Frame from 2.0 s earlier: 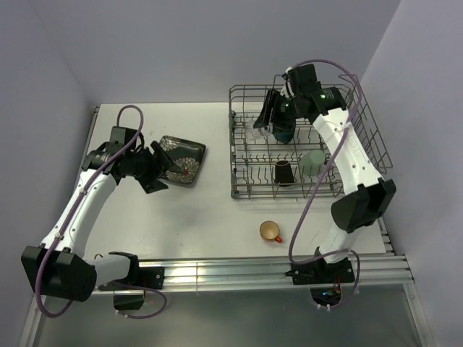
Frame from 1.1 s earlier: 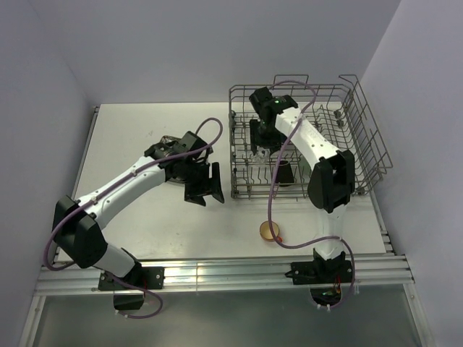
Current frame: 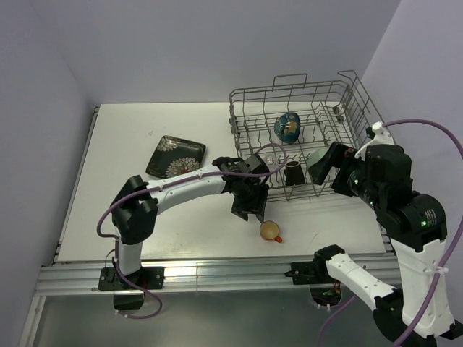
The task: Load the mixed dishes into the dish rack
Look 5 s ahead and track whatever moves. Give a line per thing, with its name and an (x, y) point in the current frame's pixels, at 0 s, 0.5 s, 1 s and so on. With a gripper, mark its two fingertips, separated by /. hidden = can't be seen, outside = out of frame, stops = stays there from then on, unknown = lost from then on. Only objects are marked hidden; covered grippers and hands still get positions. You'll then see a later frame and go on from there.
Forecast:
clear drinking glass: (270, 160) (269, 157) (268, 146) (268, 146) (268, 146) (268, 146) (268, 146) (268, 146) (268, 146) (268, 146) hidden
teal patterned bowl: (287, 127) (289, 125) (293, 118) stops
black mug: (294, 173) (293, 170) (289, 160) stops
orange mug: (270, 231) (270, 231) (270, 231) (270, 231) (270, 231) (262, 206) (254, 180) (253, 173) (256, 168) (259, 161) (255, 143)
robot's left gripper: (248, 220)/(263, 222) (242, 210)/(258, 209) (220, 201)/(239, 198) (244, 231)/(261, 230) (250, 229)/(265, 229) (260, 233)/(260, 233) (253, 190)/(253, 190) (248, 165)/(249, 165) (252, 163)/(252, 163) (257, 160)/(257, 160) (235, 146)/(252, 145)
robot's right gripper: (310, 167)/(338, 175) (313, 174)/(340, 181) (315, 182)/(342, 187) (316, 189)/(343, 194) (328, 190)/(354, 195) (317, 195)/(342, 199) (274, 205)/(292, 210) (262, 177)/(260, 192) (266, 168)/(260, 180) (260, 170)/(258, 174) (251, 155)/(251, 156)

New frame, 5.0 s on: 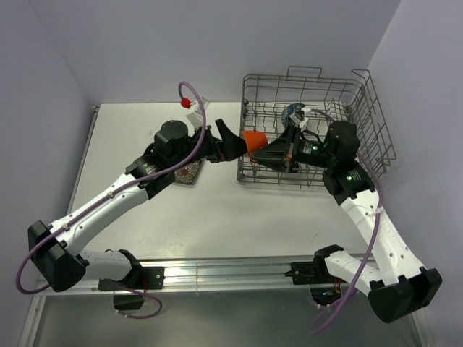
orange mug: (255, 142) (269, 120) (297, 126) (323, 140) hidden (308, 140) (305, 141) hidden (300, 150) stops
robot's left gripper: (235, 146)/(252, 145) (166, 143)/(190, 133) (170, 145)/(193, 142) (168, 144)/(192, 143) (171, 143)/(195, 143) (172, 143)/(196, 144) (171, 144)/(195, 144) (171, 147)/(195, 147) (165, 164)/(188, 164) (162, 169)/(184, 167) (138, 174)/(154, 162)
robot's right gripper: (251, 155)/(251, 156) (259, 134)/(261, 135) (295, 138)/(298, 139) (318, 143)/(321, 143) (337, 156)/(340, 157) (309, 142)/(312, 143) (302, 145)/(304, 145) (300, 152)/(303, 153) (292, 147)/(312, 151) (283, 134)/(304, 139) (268, 127)/(289, 132)

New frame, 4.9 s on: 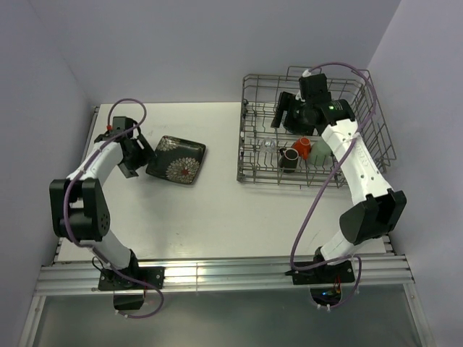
black square floral plate: (176, 160) (176, 160) (184, 155) (180, 156) (173, 172) (175, 186) (181, 187) (186, 183) (185, 179) (178, 102) (233, 77)
robot's left gripper: (138, 174)/(155, 163) (145, 172)/(158, 162) (163, 169)/(163, 168) (163, 168)/(163, 168) (153, 183)/(153, 183) (157, 199)/(157, 199) (163, 197)/(163, 197) (165, 191)/(165, 191) (147, 185)/(158, 176) (134, 192)/(146, 181) (150, 189)/(160, 180)
robot's right gripper: (272, 126)/(293, 131) (262, 135)/(282, 139) (261, 135)/(281, 140) (226, 143)/(250, 138) (199, 185)/(218, 166) (187, 218)/(200, 194) (179, 225)/(189, 202) (189, 204)/(189, 204) (189, 203)/(189, 203) (181, 130)/(181, 130) (238, 67)/(239, 67)

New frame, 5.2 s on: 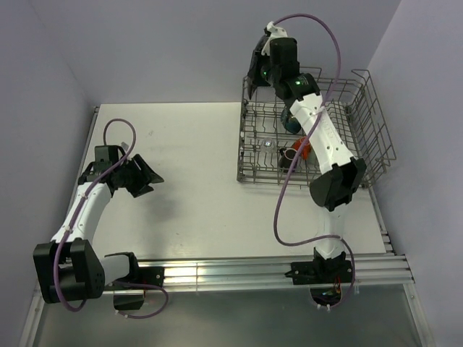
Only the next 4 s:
black square floral plate: (257, 67) (269, 88) (272, 98) (273, 103) (268, 107) stops
robot's left gripper: (153, 188)/(162, 180) (156, 189)/(165, 181) (158, 192)/(167, 184) (159, 194)/(167, 186) (159, 195)/(168, 186) (164, 195)/(177, 181) (203, 184)/(221, 173) (199, 207)/(215, 196) (197, 216)/(208, 204)
robot's right gripper: (250, 73)/(250, 73) (263, 89)/(263, 89) (267, 103)/(267, 103) (269, 105)/(273, 106) (264, 109)/(284, 114) (241, 165)/(264, 161) (267, 193)/(291, 193) (273, 195)/(294, 199) (273, 202)/(287, 210)

